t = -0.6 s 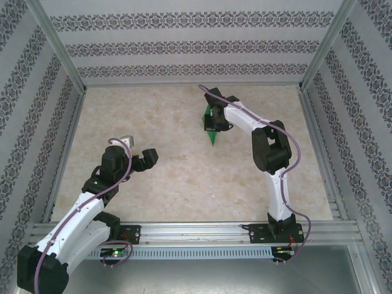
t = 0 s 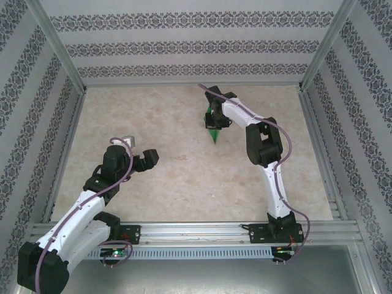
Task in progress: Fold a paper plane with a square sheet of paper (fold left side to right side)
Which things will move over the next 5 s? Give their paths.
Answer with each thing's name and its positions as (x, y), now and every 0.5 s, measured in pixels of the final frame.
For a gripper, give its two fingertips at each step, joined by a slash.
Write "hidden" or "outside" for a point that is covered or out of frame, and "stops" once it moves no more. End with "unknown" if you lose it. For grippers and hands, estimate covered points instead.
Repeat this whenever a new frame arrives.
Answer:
robot's left gripper: (137, 156)/(155, 152) (137, 154)/(155, 151) (136, 154)/(155, 151) (137, 155)/(155, 151) (137, 155)/(155, 152) (133, 153)/(151, 149) (122, 151)/(140, 145) (108, 150)/(129, 144) (105, 151)/(127, 148) (111, 146)/(132, 144) (116, 140)/(137, 140)
robot's right gripper: (214, 129)/(214, 129) (212, 130)/(216, 130) (212, 131)/(219, 131) (213, 131)/(219, 131) (214, 131)/(220, 131) (215, 134)/(224, 134) (231, 137)/(246, 137) (257, 140)/(279, 142) (255, 137)/(276, 138) (252, 135)/(273, 134) (253, 134)/(274, 134)

